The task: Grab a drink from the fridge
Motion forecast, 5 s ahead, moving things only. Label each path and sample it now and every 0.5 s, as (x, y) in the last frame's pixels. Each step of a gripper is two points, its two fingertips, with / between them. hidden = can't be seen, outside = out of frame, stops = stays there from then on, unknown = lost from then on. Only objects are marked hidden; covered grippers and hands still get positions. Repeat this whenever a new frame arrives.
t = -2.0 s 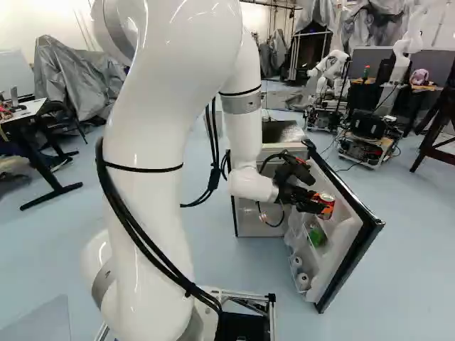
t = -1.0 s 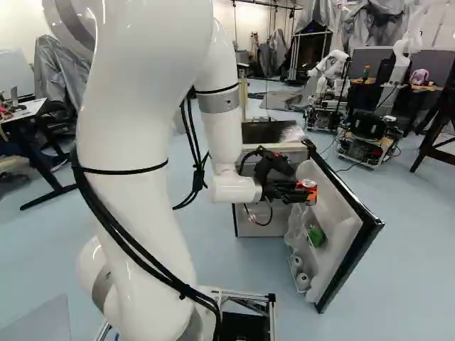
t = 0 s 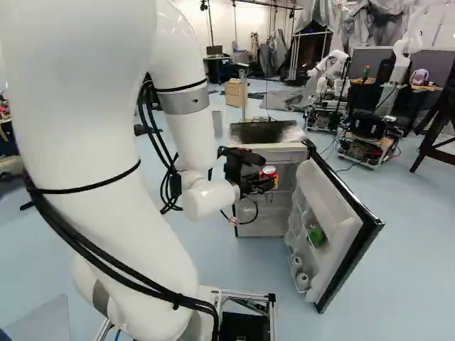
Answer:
red soda can: (269, 178) (260, 178) (255, 180) (253, 180) (253, 175) (252, 168) (252, 160) (250, 152) (249, 146) (247, 142) (247, 139)
robot's right gripper: (268, 175)/(278, 178) (258, 175)/(269, 177) (253, 177)/(263, 179) (251, 178)/(261, 181) (251, 173)/(260, 175) (251, 166)/(261, 168) (251, 156)/(261, 158) (249, 149)/(258, 150) (247, 143)/(257, 144) (246, 140)/(255, 141) (246, 137)/(255, 139)

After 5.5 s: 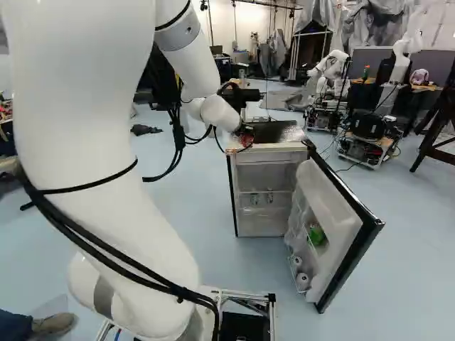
robot's right gripper: (246, 134)/(255, 135) (246, 131)/(255, 132) (247, 129)/(255, 130) (247, 131)/(255, 132) (242, 130)/(259, 132) (240, 132)/(266, 135) (248, 132)/(275, 136) (258, 129)/(286, 135) (268, 130)/(296, 140) (276, 131)/(303, 145) (281, 133)/(307, 153)

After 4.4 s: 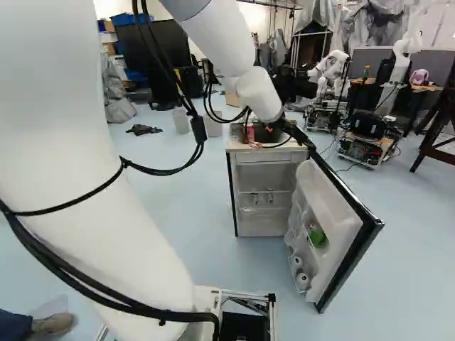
robot's right gripper: (274, 131)/(302, 144) (280, 132)/(307, 150) (288, 137)/(312, 159) (303, 139)/(328, 163) (317, 140)/(343, 165) (327, 141)/(352, 167) (336, 148)/(359, 175) (344, 158)/(367, 187) (353, 170)/(375, 201) (353, 174)/(375, 206) (348, 177)/(369, 210)

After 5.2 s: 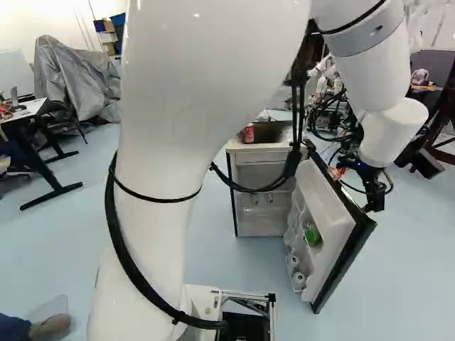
black mini fridge door with white shelves: (324, 228) (313, 229) (303, 228) (294, 226) (287, 224) (282, 220) (278, 215) (275, 209) (273, 205) (271, 202) (270, 199)
robot's right gripper: (343, 177)/(363, 210) (329, 177)/(349, 210) (317, 177)/(336, 209) (303, 175)/(322, 206) (288, 172)/(307, 201) (275, 170)/(294, 196) (262, 166)/(281, 190) (249, 163)/(270, 184) (239, 160)/(260, 179) stops

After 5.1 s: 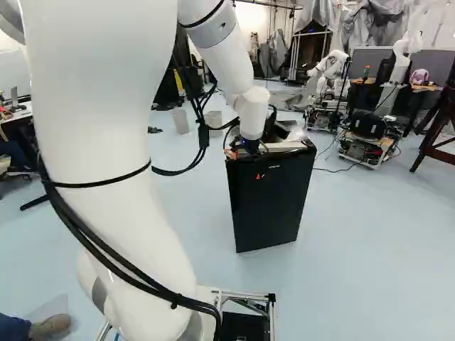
robot's right gripper: (238, 160)/(259, 178) (247, 162)/(271, 178) (249, 169)/(278, 179) (252, 172)/(283, 174) (252, 174)/(281, 168) (252, 177)/(280, 171) (251, 175)/(279, 169) (250, 173)/(277, 166) (249, 170)/(276, 163) stops

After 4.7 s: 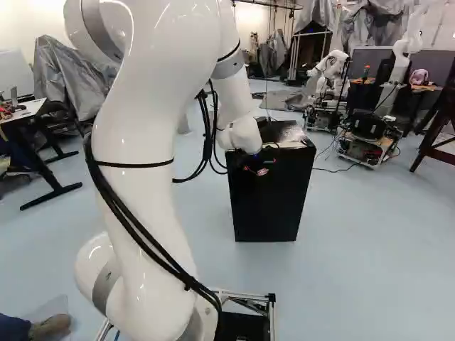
robot's right gripper: (249, 167)/(274, 160) (247, 171)/(274, 166) (244, 175)/(273, 174) (238, 167)/(266, 166) (231, 153)/(259, 151) (233, 135)/(261, 133) (230, 129)/(257, 127) (230, 130)/(256, 128) (235, 129)/(260, 127) (239, 128)/(263, 126) (239, 126)/(263, 128)

